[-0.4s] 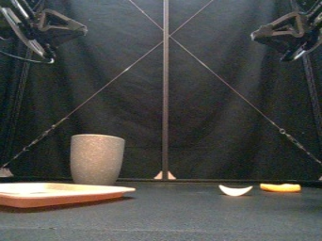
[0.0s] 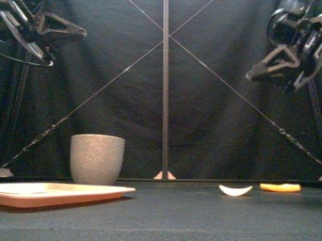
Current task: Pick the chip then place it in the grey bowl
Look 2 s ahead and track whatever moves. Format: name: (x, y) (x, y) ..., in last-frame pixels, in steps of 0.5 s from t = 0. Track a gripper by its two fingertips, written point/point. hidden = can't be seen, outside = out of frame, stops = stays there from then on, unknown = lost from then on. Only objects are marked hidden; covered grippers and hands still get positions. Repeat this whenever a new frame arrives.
left gripper: (86, 33)/(85, 36) (86, 37)/(85, 39) (84, 44)/(83, 47) stops
right gripper: (247, 75)/(249, 79) (274, 132)/(275, 141) (254, 153)/(283, 179) (226, 165)/(261, 192) (216, 170)/(253, 194)

